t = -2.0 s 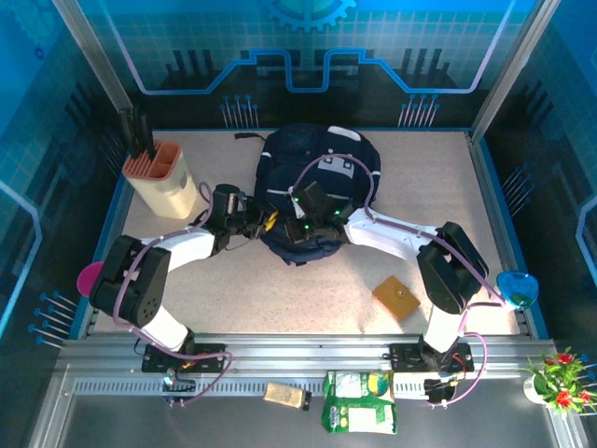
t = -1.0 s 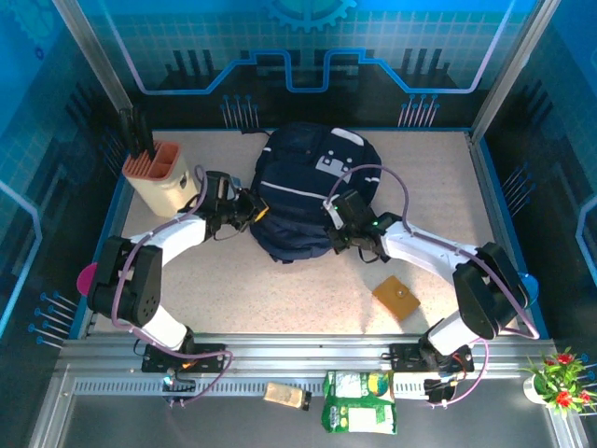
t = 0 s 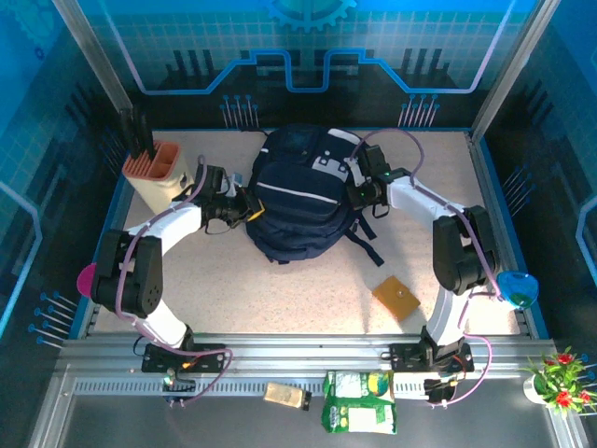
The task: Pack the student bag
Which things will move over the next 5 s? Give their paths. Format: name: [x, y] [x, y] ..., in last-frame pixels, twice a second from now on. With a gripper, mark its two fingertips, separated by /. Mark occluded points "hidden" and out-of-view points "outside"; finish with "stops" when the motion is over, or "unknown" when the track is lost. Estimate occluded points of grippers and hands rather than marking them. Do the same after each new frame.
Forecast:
navy blue backpack: [306, 191] [306, 191] [306, 190] [307, 192] [308, 194] [309, 194] [310, 193] [317, 192] stops
robot's left gripper: [262, 210]/[262, 210] [262, 209]/[263, 208] [263, 210]/[263, 209] [262, 210]/[263, 209] [262, 209]/[262, 209] [262, 207]/[262, 207] [262, 206]/[263, 205] [266, 204]/[267, 203] [268, 206]/[272, 200] [279, 226]/[293, 220] [315, 236]/[329, 237]
robot's right gripper: [357, 197]/[358, 197] [349, 197]/[367, 195] [327, 193]/[346, 196] [320, 206]/[337, 209] [324, 221]/[338, 218] [325, 232]/[339, 225] [334, 228]/[341, 225] [333, 232]/[334, 232] [321, 238]/[330, 233] [345, 212]/[359, 216] [339, 213]/[345, 217]

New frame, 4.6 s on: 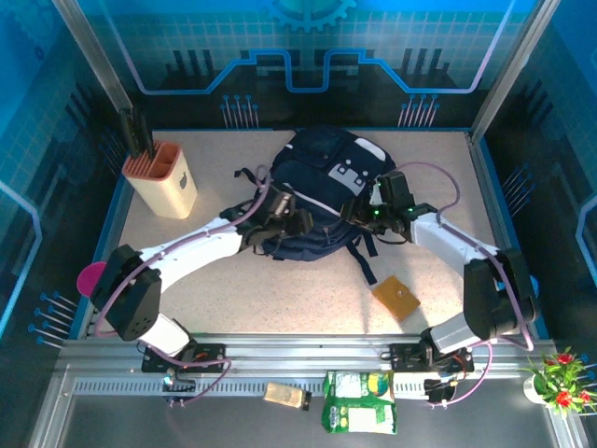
robot's left gripper: [292, 226]/[306, 223] [316, 236]/[329, 238] [321, 237]/[330, 238] [321, 238]/[322, 238] [292, 222]/[292, 222] [310, 221]/[310, 221] [345, 231]/[345, 231] [345, 233]/[345, 233] [316, 234]/[317, 234] [292, 224]/[292, 224] [283, 210]/[287, 211]
robot's right gripper: [343, 214]/[355, 220] [339, 214]/[344, 218] [339, 214]/[343, 217] [340, 215]/[343, 217] [341, 207]/[343, 208] [355, 189]/[363, 195] [368, 202]/[376, 215] [363, 214]/[367, 222] [371, 213]/[372, 214] [370, 213]/[371, 213] [363, 207]/[368, 211]

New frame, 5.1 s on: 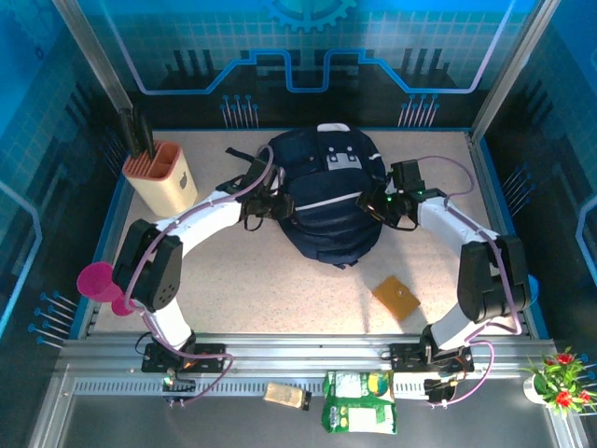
brown leather wallet: [396, 298] [396, 298] [395, 295] [392, 272] [391, 263] [394, 263] [408, 263] [415, 263] [416, 259] [413, 241] [405, 234]
robot's left gripper: [276, 207]/[287, 207] [231, 199]/[263, 197] [228, 199]/[261, 198] [233, 200]/[265, 200] [234, 200]/[266, 200] [233, 200]/[265, 200] [233, 199]/[265, 199] [235, 199]/[267, 199] [265, 199]/[294, 207] [323, 206]/[336, 224] [328, 207]/[337, 221]
robot's right gripper: [361, 204]/[372, 212] [385, 240]/[410, 249] [380, 288]/[403, 298] [378, 254]/[400, 260] [377, 265]/[396, 262] [374, 266]/[389, 262] [395, 258]/[407, 260] [398, 259]/[410, 261] [407, 250]/[408, 250] [417, 230]/[417, 230] [410, 227]/[410, 227]

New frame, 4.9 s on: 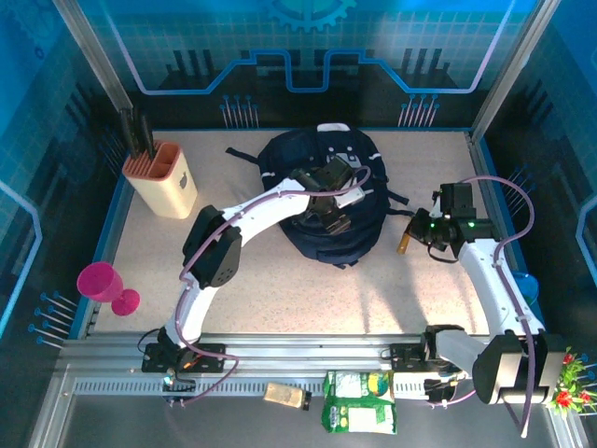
brown leather wallet: [407, 236] [399, 227] [377, 212] [360, 200] [347, 194] [342, 192] [340, 193] hidden hidden hidden hidden
robot's left gripper: [328, 206]/[339, 224] [328, 194]/[333, 200] [336, 195]/[337, 196] [343, 179]/[344, 180] [345, 179]/[346, 179] [345, 179]/[346, 179] [344, 176]/[350, 179] [302, 184]/[320, 186] [284, 198]/[298, 193] [293, 194]/[302, 190] [300, 196]/[301, 195]
robot's right gripper: [411, 229]/[411, 229] [405, 222]/[405, 222] [387, 209]/[387, 209] [372, 184]/[372, 184] [357, 195]/[357, 195] [348, 189]/[349, 191] [362, 197]/[371, 212] [382, 206]/[401, 222] [371, 208]/[392, 221] [362, 212]/[383, 224] [351, 221]/[369, 232]

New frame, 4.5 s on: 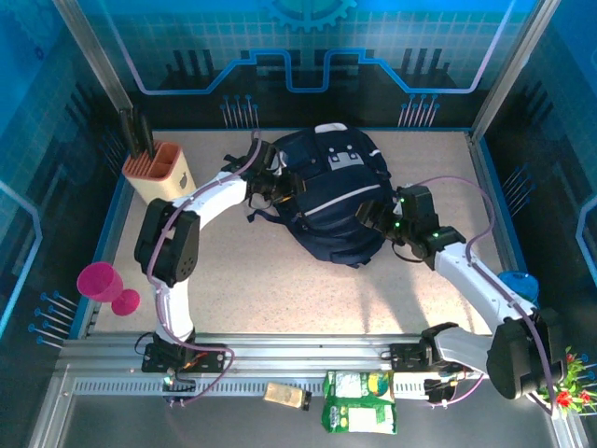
navy blue backpack: [329, 193] [323, 191] [317, 189] [311, 187] [311, 186] [311, 186] [312, 186] [312, 186] [312, 185] [312, 185] [316, 188]
robot's left gripper: [293, 194]/[302, 191] [300, 196]/[301, 195] [292, 199]/[292, 199] [295, 197]/[295, 196] [298, 193]/[298, 193] [299, 193]/[299, 192] [299, 193]/[299, 193] [299, 194]/[299, 194] [298, 195]/[298, 195] [300, 197]/[300, 197] [306, 186]/[306, 186]
robot's right gripper: [362, 212]/[383, 224] [351, 221]/[369, 232] [341, 200]/[357, 206] [342, 194]/[362, 197] [304, 218]/[321, 219] [305, 214]/[314, 216] [314, 218]/[315, 219] [329, 224]/[332, 225] [330, 224]/[331, 224] [347, 218]/[347, 218] [341, 225]/[341, 224]

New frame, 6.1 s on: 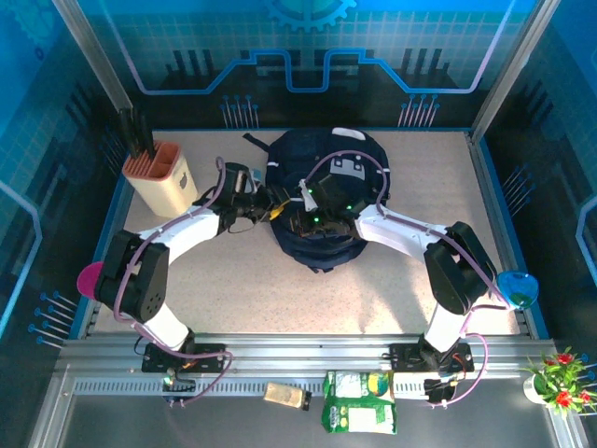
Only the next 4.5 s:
robot's left gripper: [283, 207]/[289, 199] [280, 209]/[287, 201] [287, 208]/[288, 207] [285, 207]/[286, 206] [278, 199]/[279, 199] [277, 201]/[278, 200] [276, 200]/[278, 199] [226, 190]/[255, 182] [182, 221]/[216, 214] [187, 210]/[219, 208]
robot's right gripper: [294, 225]/[294, 225] [294, 225]/[294, 225] [296, 226]/[297, 226] [336, 228]/[337, 228] [354, 221]/[355, 221] [367, 208]/[367, 208] [365, 194]/[375, 192] [394, 183]/[431, 186] [420, 219]/[455, 229] [400, 217]/[433, 218]

